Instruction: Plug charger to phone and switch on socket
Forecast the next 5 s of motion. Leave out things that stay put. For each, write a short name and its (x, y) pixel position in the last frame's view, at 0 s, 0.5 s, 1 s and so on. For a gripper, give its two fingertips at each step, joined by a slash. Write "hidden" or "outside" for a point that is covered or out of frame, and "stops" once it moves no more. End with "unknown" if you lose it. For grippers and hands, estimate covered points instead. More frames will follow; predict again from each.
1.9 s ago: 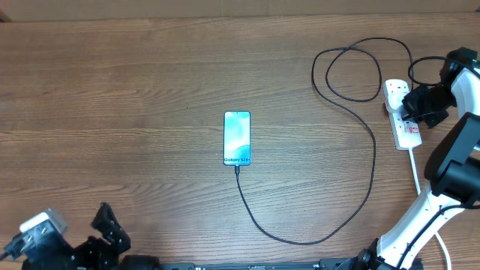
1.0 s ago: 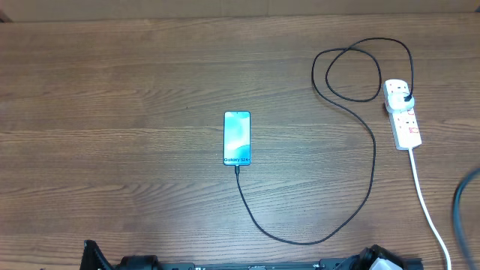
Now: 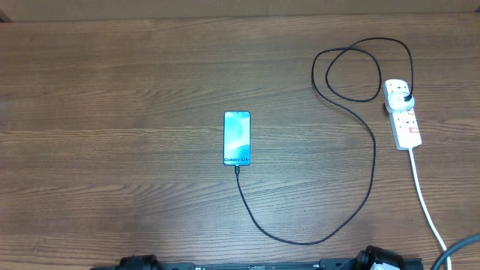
robot's left gripper: outside (70, 209)/(100, 185) (111, 168)/(137, 152) (118, 167)/(147, 153) stops

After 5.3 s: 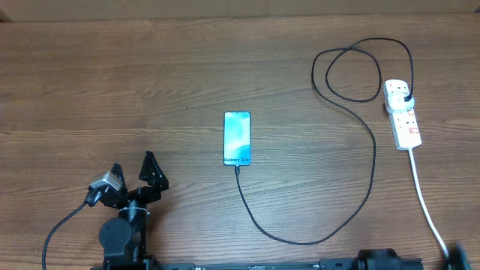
robot's left gripper: (119, 166)/(149, 153) (119, 166)/(149, 153) (119, 166)/(149, 153) (119, 166)/(149, 153) (119, 166)/(149, 153) (119, 166)/(149, 153) (119, 166)/(149, 153) (119, 166)/(149, 153) (115, 163)/(155, 156) stops
robot's right gripper: (462, 243)/outside (380, 146)/(420, 147) (355, 144)/(390, 145) (349, 147)/(383, 149) (348, 149)/(382, 151) (348, 149)/(382, 151) (346, 150)/(387, 149) (347, 150)/(388, 149) (347, 150)/(388, 149) (348, 150)/(389, 149) (360, 148)/(402, 152)

